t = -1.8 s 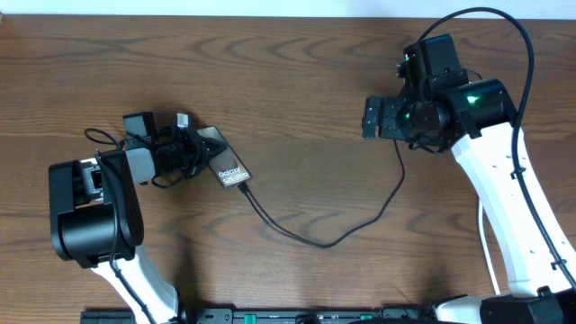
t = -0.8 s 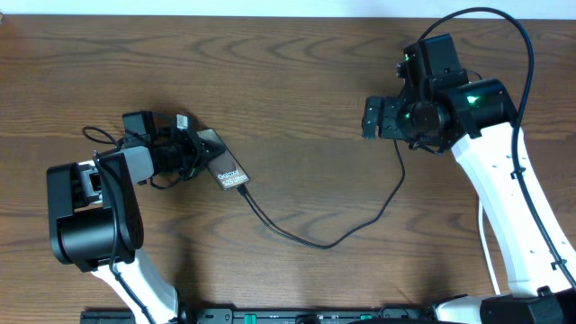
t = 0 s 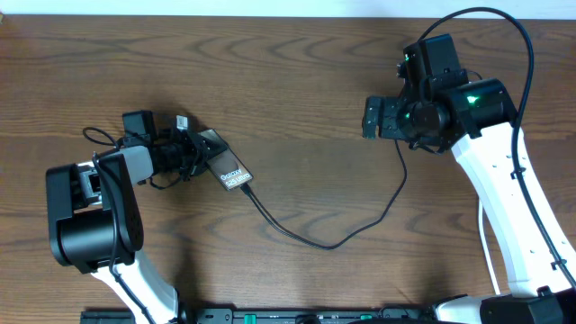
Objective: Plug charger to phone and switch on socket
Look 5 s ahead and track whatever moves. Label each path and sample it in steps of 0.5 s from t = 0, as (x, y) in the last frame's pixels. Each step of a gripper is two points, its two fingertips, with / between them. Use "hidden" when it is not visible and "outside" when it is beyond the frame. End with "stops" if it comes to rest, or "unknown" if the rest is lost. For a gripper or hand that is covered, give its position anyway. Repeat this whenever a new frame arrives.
robot's left gripper: (222, 152)/(224, 147) (222, 155)/(226, 146) (222, 157)/(228, 145) (222, 163)/(228, 149) (221, 166)/(228, 150) (219, 170)/(227, 154) (218, 174)/(227, 157) (217, 177)/(226, 160) (216, 181)/(225, 164) (215, 187)/(225, 170) (215, 187)/(225, 169)

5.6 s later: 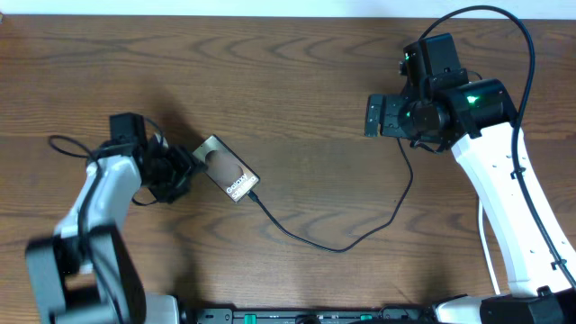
robot's left gripper: (189, 183)/(206, 164) (165, 159)/(193, 136) (161, 159)/(191, 136) (162, 161)/(192, 138) (161, 164)/(192, 142) (162, 167)/(193, 144) stops
robot's right gripper: (369, 120)/(418, 126) (395, 108)/(444, 117) (507, 69)/(559, 92) (504, 87)/(541, 104) (478, 105)/(507, 122) (468, 104)/(498, 116) (470, 101)/(502, 112) (468, 103)/(499, 115) (454, 107)/(484, 119) (450, 105)/(480, 116) (448, 105)/(479, 115)

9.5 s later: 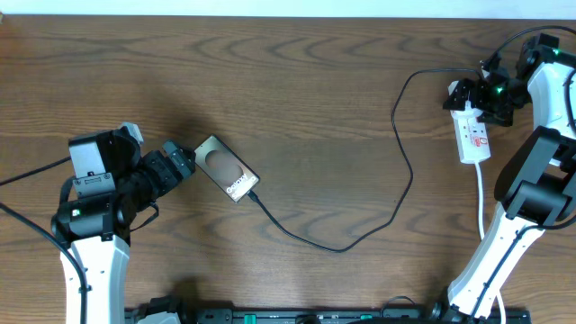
robot's left gripper: (161, 175)/(193, 152) (161, 176)/(194, 152) (161, 175)/(193, 152) (161, 175)/(193, 152) (161, 175)/(193, 152) (161, 175)/(193, 152) (165, 177)/(198, 154) (160, 183)/(196, 161) (151, 214)/(191, 197) (146, 186)/(185, 176) (141, 179)/(181, 172)
robot's right gripper: (445, 106)/(477, 119) (447, 106)/(479, 120) (488, 76)/(531, 91) (509, 77)/(560, 95) stops

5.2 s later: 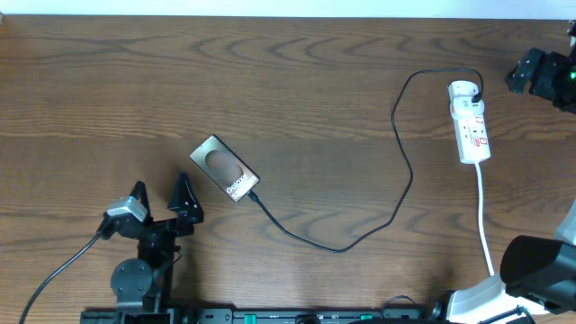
robot's left gripper: (146, 183)/(185, 174) (152, 188)/(190, 179) (151, 187)/(191, 179) stops
robot's right gripper: (509, 78)/(560, 96) (509, 78)/(560, 96) (509, 78)/(560, 96) (509, 78)/(560, 96) (509, 78)/(560, 96) (509, 78)/(560, 96) (509, 78)/(560, 96) (514, 55)/(567, 71) outside (433, 77)/(501, 59) (413, 149)/(473, 134)

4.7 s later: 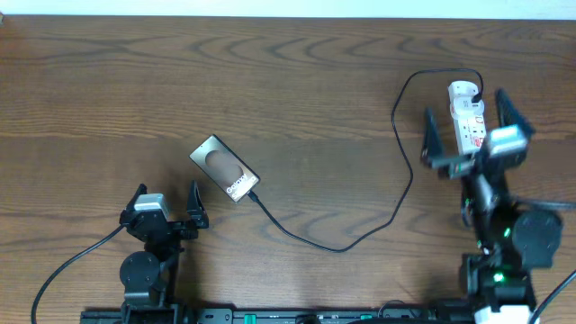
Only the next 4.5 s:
robot's right gripper: (426, 112)/(491, 95) (408, 165)/(465, 150) (400, 182)/(453, 167) (393, 194)/(441, 179) stops

